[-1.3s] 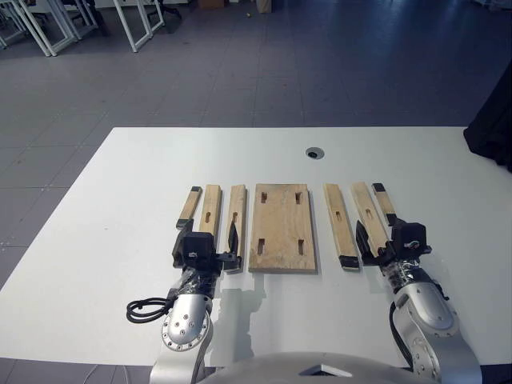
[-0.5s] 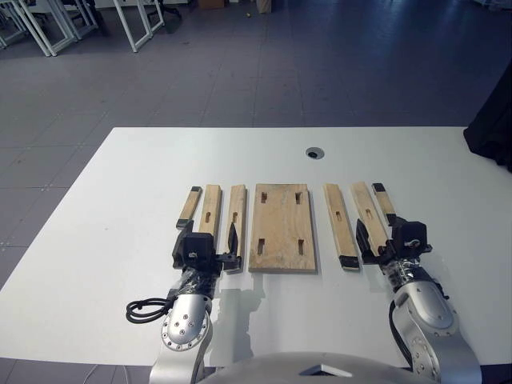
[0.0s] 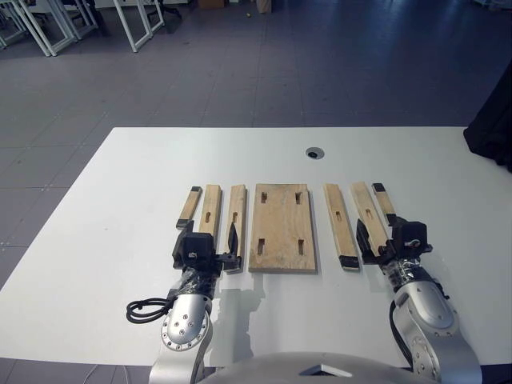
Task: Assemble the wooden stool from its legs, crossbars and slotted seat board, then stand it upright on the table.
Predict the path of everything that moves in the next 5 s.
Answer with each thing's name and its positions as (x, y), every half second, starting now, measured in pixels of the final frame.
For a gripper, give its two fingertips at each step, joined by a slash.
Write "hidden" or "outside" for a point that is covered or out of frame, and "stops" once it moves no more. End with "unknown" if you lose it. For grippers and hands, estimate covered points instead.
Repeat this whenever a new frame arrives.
short wooden crossbar with black ends: (385, 204) (385, 204) (385, 204) (385, 204) (383, 202) (399, 144) (284, 143) (274, 154) (264, 164) (232, 179) (194, 194)
left gripper: (192, 220)/(233, 222) (192, 219)/(233, 221) (192, 219)/(232, 220) (192, 218)/(232, 219) (194, 219)/(234, 222) (234, 138)/(262, 133) (259, 119)/(258, 145) (258, 125)/(257, 143) (257, 131)/(255, 141) (222, 146)/(226, 152) (178, 164)/(190, 166)
right gripper: (358, 219)/(396, 217) (366, 218)/(401, 215) (374, 217)/(405, 213) (382, 216)/(410, 211) (385, 215)/(398, 213) (398, 160)/(414, 157) (291, 166)/(304, 157) (281, 175)/(294, 166) (272, 185)/(284, 174) (280, 188)/(298, 176) (292, 190)/(318, 175)

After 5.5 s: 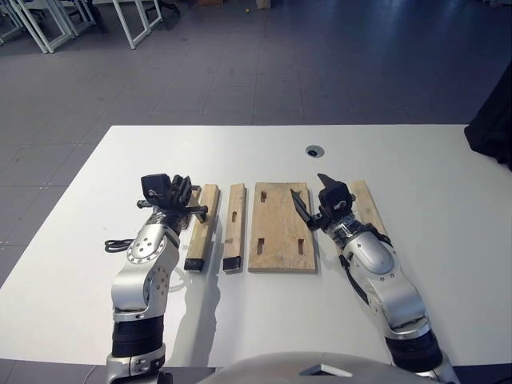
short wooden crossbar with black ends: (191, 202) (196, 204) (200, 206) (201, 204) (199, 208) (204, 206) (207, 206) (201, 206) (201, 150) (223, 89) (247, 71)
slotted wooden leg with black tip: (202, 227) (206, 228) (210, 229) (211, 229) (211, 230) (211, 231) (213, 232) (209, 231) (214, 189) (252, 127) (283, 111)
left gripper: (178, 175)/(188, 177) (182, 179)/(192, 180) (186, 182)/(196, 183) (170, 112)/(194, 110) (191, 141)/(210, 136) (171, 132)/(196, 131) (181, 261)/(210, 259) (191, 257)/(211, 256) (199, 207)/(215, 205) (222, 156)/(233, 151) (235, 160)/(245, 158)
right gripper: (291, 189)/(318, 174) (293, 186)/(320, 170) (296, 182)/(323, 167) (297, 182)/(324, 167) (294, 182)/(322, 168) (297, 186)/(325, 172) (302, 190)/(329, 177) (299, 191)/(326, 177) (299, 175)/(327, 165) (304, 122)/(310, 139) (307, 107)/(309, 131)

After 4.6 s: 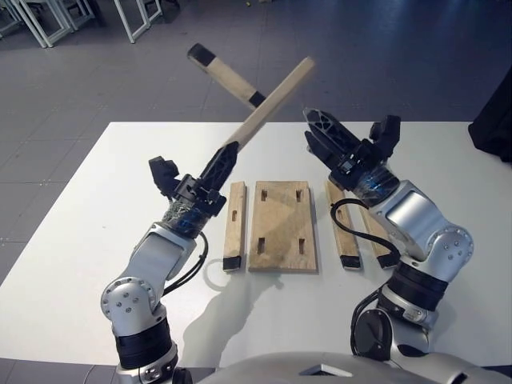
short wooden crossbar with black ends: (228, 78) (251, 70) (275, 62) (316, 57) (336, 62) (337, 62) (306, 137) (294, 183) (290, 186) (282, 186) (289, 185)
slotted wooden leg with black tip: (262, 114) (288, 110) (315, 105) (355, 94) (370, 93) (369, 91) (342, 154) (332, 194) (327, 194) (321, 191) (328, 189)
slotted wooden seat board: (282, 228) (282, 228) (282, 228) (282, 228) (282, 228) (282, 228) (267, 257) (262, 265) (263, 265) (266, 261) (271, 261)
left gripper: (228, 147)/(238, 142) (237, 164)/(247, 162) (246, 180)/(256, 183) (248, 207)/(258, 210) (254, 228)/(266, 247) (261, 238)/(265, 252) (234, 243)/(240, 262) (227, 245)/(234, 265) (228, 246)/(234, 266) (230, 248)/(238, 266) (234, 248)/(245, 267)
right gripper: (305, 110)/(306, 133) (308, 107)/(310, 131) (311, 103)/(314, 129) (334, 96)/(337, 122) (346, 98)/(352, 120) (343, 96)/(350, 118) (319, 167)/(329, 168) (311, 211)/(322, 202) (306, 214)/(318, 202) (301, 213)/(313, 200) (324, 218)/(335, 203)

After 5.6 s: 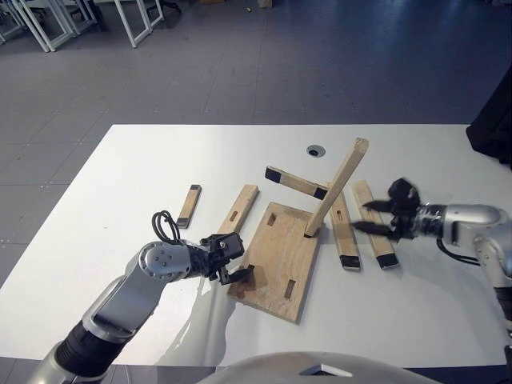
short wooden crossbar with black ends: (297, 183) (297, 183) (297, 184) (297, 184) (297, 185) (285, 188) (273, 192) (267, 193) stops
slotted wooden leg with black tip: (337, 187) (337, 188) (338, 188) (338, 189) (336, 190) (323, 183) (310, 176) (302, 172) stops
slotted wooden leg with black tip: (373, 224) (373, 224) (373, 224) (373, 224) (373, 224) (323, 178) (272, 131) (231, 114) (201, 142) (183, 170) (209, 202)
slotted wooden seat board: (278, 262) (278, 261) (279, 260) (279, 259) (278, 260) (286, 260) (294, 260) (298, 260) stops
left gripper: (239, 249)/(253, 268) (238, 238)/(254, 258) (237, 228)/(256, 248) (231, 223)/(251, 243) (200, 242)/(222, 259) (220, 196)/(239, 207) (241, 151)/(255, 155) (244, 130)/(255, 130) (221, 143)/(230, 146) (207, 161)/(214, 167) (229, 192)/(237, 204)
right gripper: (351, 225)/(362, 206) (362, 201)/(379, 191) (372, 177)/(396, 176) (379, 173)/(406, 178) (372, 249)/(391, 250) (344, 231)/(361, 224) (316, 214)/(330, 199) (301, 213)/(313, 193) (305, 238)/(317, 214) (310, 266)/(320, 238) (314, 306)/(322, 272)

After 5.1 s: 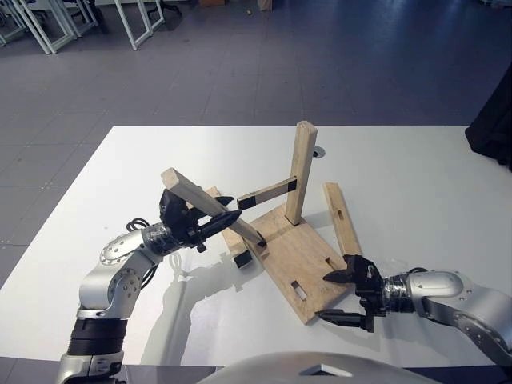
short wooden crossbar with black ends: (268, 193) (268, 187) (268, 188) (265, 185) (269, 186) (273, 186) (276, 185) (276, 183) (273, 177) (285, 176) (285, 174)
slotted wooden leg with black tip: (302, 173) (302, 169) (302, 170) (298, 168) (303, 169) (308, 168) (311, 167) (310, 166) (307, 162) (322, 164) (321, 163)
slotted wooden leg with black tip: (214, 208) (218, 197) (224, 195) (227, 189) (231, 190) (237, 188) (240, 187) (240, 184) (237, 178) (249, 171) (249, 168)
slotted wooden seat board: (298, 260) (296, 254) (297, 255) (293, 253) (292, 252) (294, 251) (295, 250) (293, 248) (290, 243) stops
left gripper: (233, 198)/(242, 211) (235, 189)/(243, 200) (242, 189)/(250, 200) (244, 184)/(252, 193) (249, 186)/(256, 198) (254, 185)/(261, 198) (257, 183)/(264, 196) (256, 181)/(264, 194) (254, 176)/(261, 189) (261, 172)/(264, 188) (229, 179)/(236, 199)
right gripper: (315, 314)/(322, 278) (315, 312)/(322, 277) (318, 313)/(324, 278) (315, 313)/(322, 278) (302, 265)/(313, 242) (271, 166)/(291, 158) (306, 174)/(326, 167) (344, 188)/(359, 181) (309, 186)/(324, 178) (304, 265)/(313, 254) (302, 256)/(312, 246)

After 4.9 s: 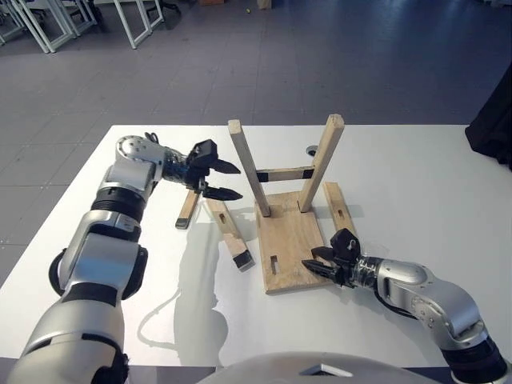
short wooden crossbar with black ends: (189, 207) (189, 207) (189, 207) (194, 207) (153, 163) (242, 174) (251, 170) (256, 174) (327, 171) (362, 180) (366, 193)
left gripper: (241, 172)/(243, 197) (183, 205)/(205, 210) (169, 223)/(201, 224) (184, 218)/(198, 216) (150, 186)/(167, 185) (227, 191)/(246, 196) (235, 190)/(254, 196) (240, 192)/(258, 198) (220, 196)/(247, 201) (191, 221)/(219, 219) (186, 227)/(214, 224)
right gripper: (302, 262)/(311, 251) (304, 233)/(316, 224) (304, 229)/(317, 221) (302, 222)/(315, 214) (278, 203)/(294, 196) (242, 151)/(255, 152) (247, 156)/(261, 156) (246, 140)/(262, 137) (328, 137)/(344, 133) (367, 153)/(380, 148) (373, 169)/(386, 166)

